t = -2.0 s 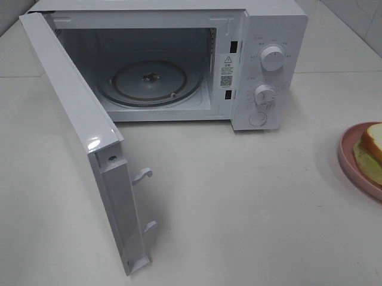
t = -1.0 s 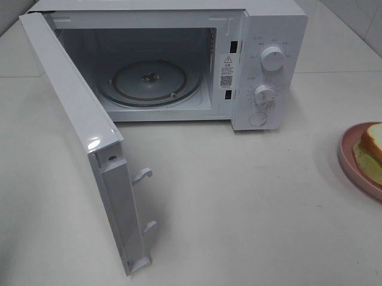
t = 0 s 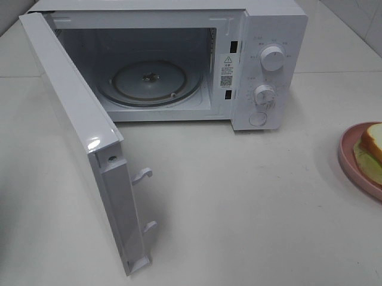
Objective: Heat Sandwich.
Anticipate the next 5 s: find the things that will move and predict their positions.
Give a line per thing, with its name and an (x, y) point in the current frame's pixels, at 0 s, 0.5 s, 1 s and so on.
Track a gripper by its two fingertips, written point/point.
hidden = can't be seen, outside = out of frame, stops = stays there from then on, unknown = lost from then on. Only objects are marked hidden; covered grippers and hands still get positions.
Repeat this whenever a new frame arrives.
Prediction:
white microwave door: (82, 132) (82, 132) (87, 131) (113, 116) (142, 87) (140, 76) stops
left gripper: outside outside (32, 144)/(23, 111) (90, 123)/(79, 92) (147, 99)/(132, 74) (198, 84)/(179, 62) (237, 79)/(215, 59) (233, 76)/(212, 58) (230, 74)/(208, 57) (227, 85)/(206, 68) (211, 118)/(197, 104)

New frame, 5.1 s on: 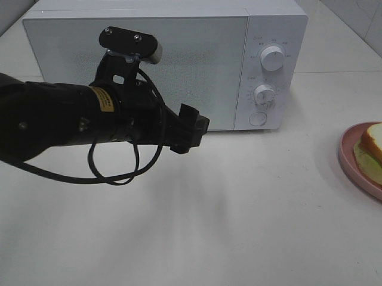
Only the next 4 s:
left gripper: (208, 125)/(196, 111) (164, 169)/(154, 141) (51, 132)/(33, 94) outside outside outside outside outside outside

